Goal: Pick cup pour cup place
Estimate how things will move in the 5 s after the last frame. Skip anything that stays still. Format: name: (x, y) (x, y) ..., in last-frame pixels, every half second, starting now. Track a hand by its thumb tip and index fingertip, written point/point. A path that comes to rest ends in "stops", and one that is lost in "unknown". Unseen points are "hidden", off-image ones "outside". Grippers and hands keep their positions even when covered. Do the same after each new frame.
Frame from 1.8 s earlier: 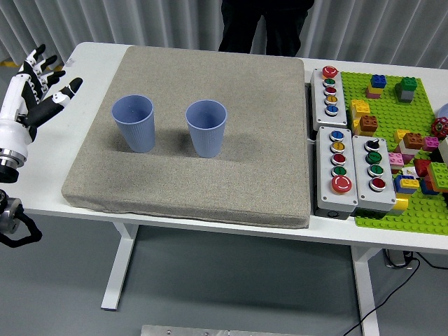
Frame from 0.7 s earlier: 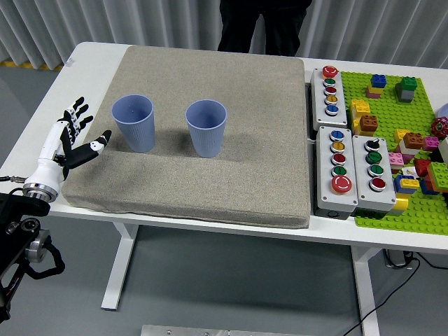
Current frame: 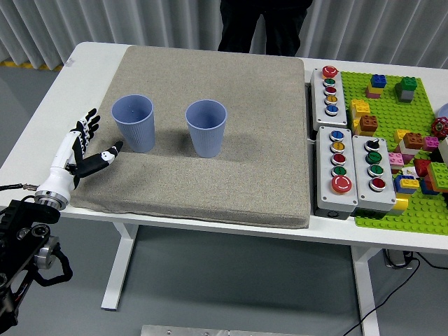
white and black robot hand: (121, 144)/(95, 111) (129, 148)/(101, 116) (136, 150)/(107, 117) (140, 147)/(110, 115) (144, 143)/(113, 113) (147, 139)/(116, 113) (144, 144)/(117, 113) (145, 141)/(120, 113) (147, 138)/(120, 112) (151, 135)/(120, 111) (151, 136)/(122, 112)

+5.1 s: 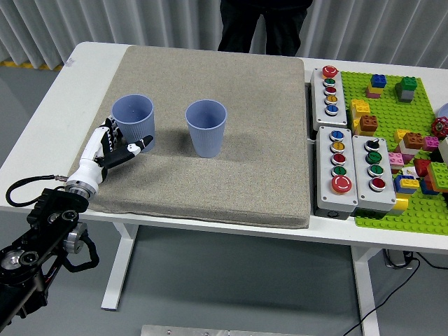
blue ribbed plastic cup: (134, 123) (134, 123) (134, 123) (135, 123) (135, 123) (136, 124) (136, 123) (133, 120) (129, 117) (144, 95) (163, 83)
white and black robot hand: (151, 137)/(122, 113) (153, 135)/(121, 111) (156, 133)/(122, 110) (158, 131)/(124, 109) (155, 130)/(123, 109) (154, 131)/(125, 110) (155, 128)/(125, 108) (152, 124)/(121, 104) (150, 122)/(118, 100) (163, 110)/(134, 75) (178, 104)/(158, 59)

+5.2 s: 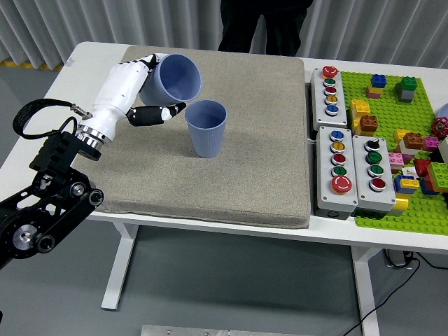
blue ribbed plastic cup: (170, 82) (177, 83) (178, 90) (175, 89) (177, 84) (176, 83) (175, 81) (176, 83) stops
white and black robot hand: (184, 105)/(168, 56) (187, 108)/(183, 58) (184, 113)/(189, 66) (181, 111)/(188, 66) (181, 106)/(189, 60) (180, 105)/(189, 59) (179, 104)/(187, 59) (179, 105)/(188, 61) (179, 106)/(190, 62) stops

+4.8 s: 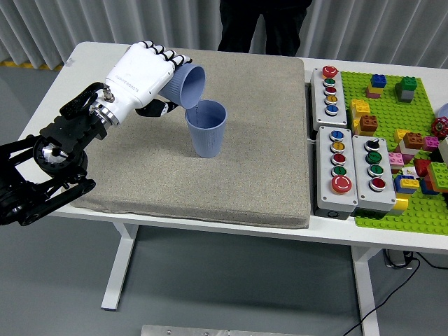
blue ribbed plastic cup: (178, 82) (180, 85) (179, 83) (182, 81) (184, 83) (186, 85) (176, 69) (150, 42) (121, 70) (125, 101) (127, 119)
white and black robot hand: (179, 104)/(191, 60) (181, 106)/(195, 64) (179, 104)/(193, 62) (181, 103)/(196, 60) (184, 104)/(198, 61) (185, 107)/(200, 64) (181, 93)/(187, 46) (166, 67)/(144, 16) (141, 77)/(108, 50) (146, 107)/(115, 83) (148, 125)/(118, 100)

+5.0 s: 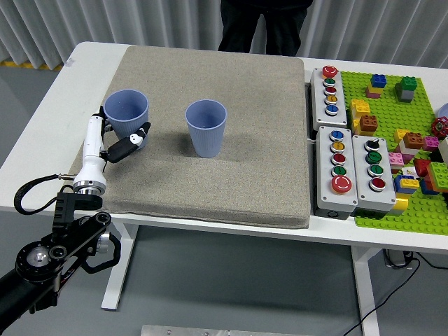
blue ribbed plastic cup: (127, 119) (127, 124) (126, 125) (128, 125) (129, 129) stops
white and black robot hand: (148, 125)/(118, 100) (148, 128)/(118, 104) (147, 129)/(117, 106) (149, 127)/(119, 103) (149, 127)/(119, 101) (147, 130)/(118, 103) (145, 136)/(114, 110) (139, 141)/(108, 113) (115, 115)/(83, 84) (82, 49)/(53, 25) (55, 14)/(59, 9)

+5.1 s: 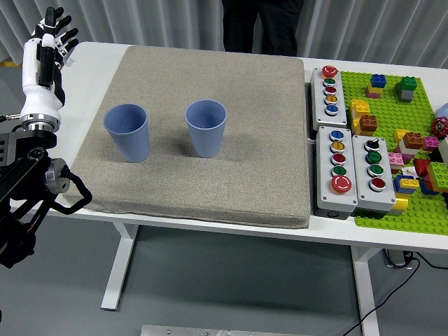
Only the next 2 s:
white and black robot hand: (50, 9)/(62, 9) (38, 8)/(59, 14) (40, 7)/(59, 12) (41, 9)/(59, 14) (43, 12)/(61, 18)

